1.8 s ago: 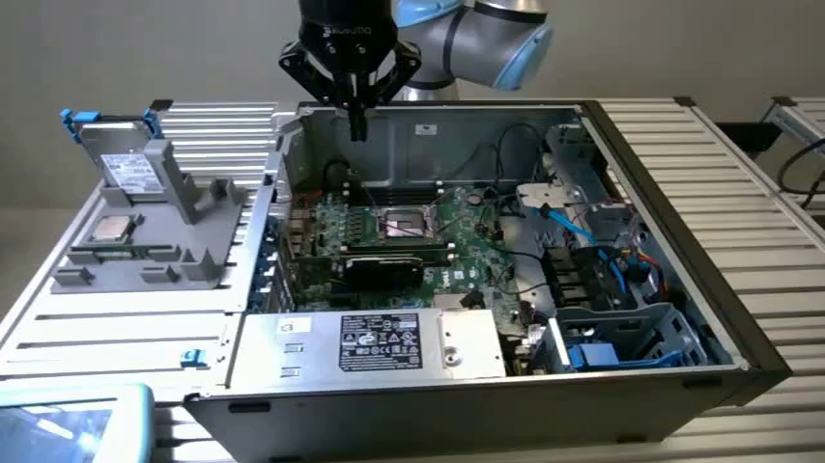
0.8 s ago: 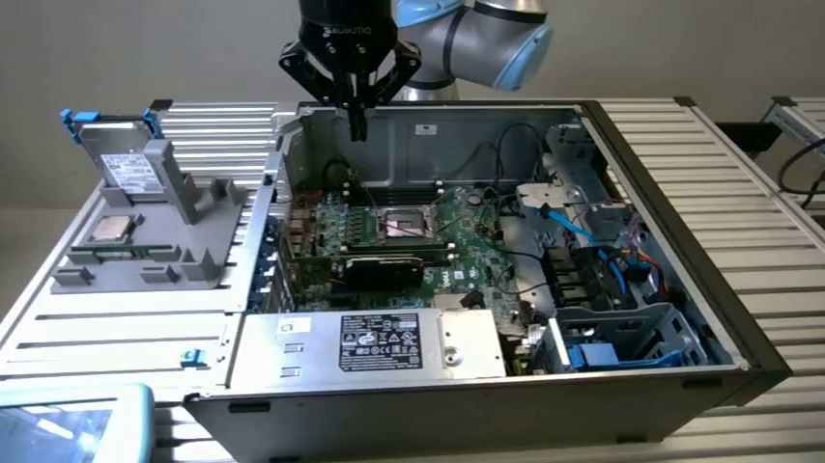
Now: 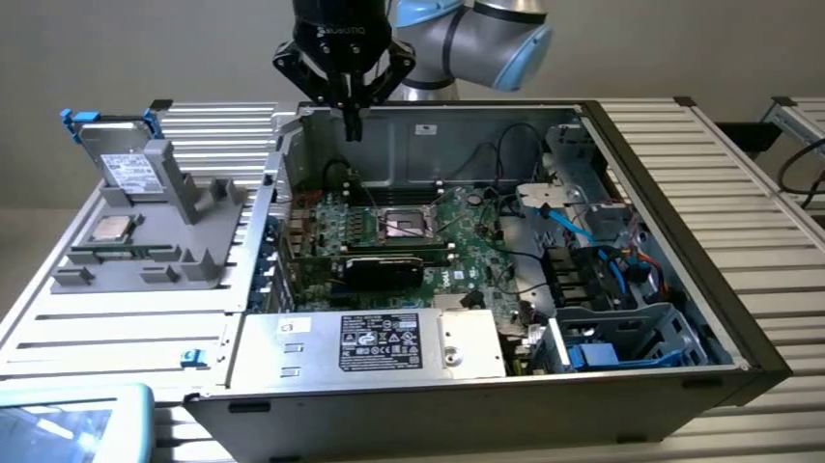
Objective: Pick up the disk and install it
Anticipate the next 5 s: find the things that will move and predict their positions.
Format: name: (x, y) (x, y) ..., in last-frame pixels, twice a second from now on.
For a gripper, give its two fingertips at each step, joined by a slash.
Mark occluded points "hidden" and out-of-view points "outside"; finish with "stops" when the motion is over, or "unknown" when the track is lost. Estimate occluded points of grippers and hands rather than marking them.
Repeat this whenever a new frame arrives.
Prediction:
gripper: (354, 136)/(353, 136) (336, 135)/(335, 135) (316, 134)/(315, 134) (294, 133)/(294, 133) (273, 132)/(272, 132) (252, 131)/(252, 131) (237, 128)/(237, 128) (227, 125)/(226, 125) (213, 123)/(213, 123) (198, 122)/(197, 122) (183, 120)/(182, 120)

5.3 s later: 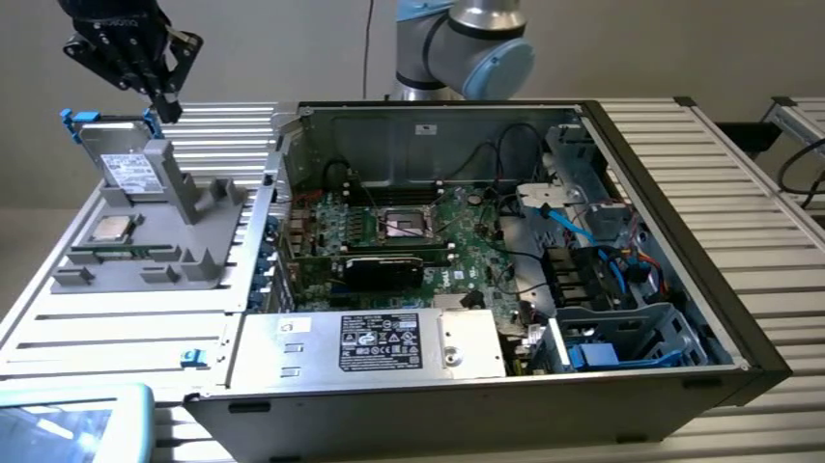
gripper: (174, 119)/(174, 119) (161, 116)/(161, 116) (150, 112)/(150, 112) (139, 109)/(138, 109) (127, 106)/(126, 106) (115, 103)/(115, 103) (106, 100)/(105, 100) (99, 98)/(99, 98) (93, 97)/(93, 97) stops

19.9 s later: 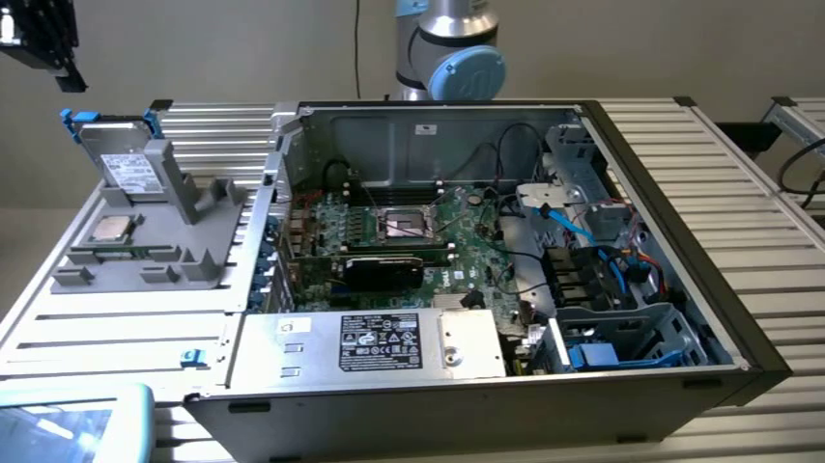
gripper: (78, 92)/(78, 92) (78, 92)/(78, 92) (78, 92)/(78, 92) (80, 89)/(76, 94) (82, 85)/(73, 98) (86, 83)/(72, 103) (90, 89)/(75, 110) (91, 97)/(76, 119) (94, 104)/(79, 126) (98, 109)/(83, 132) (101, 115)/(87, 138)

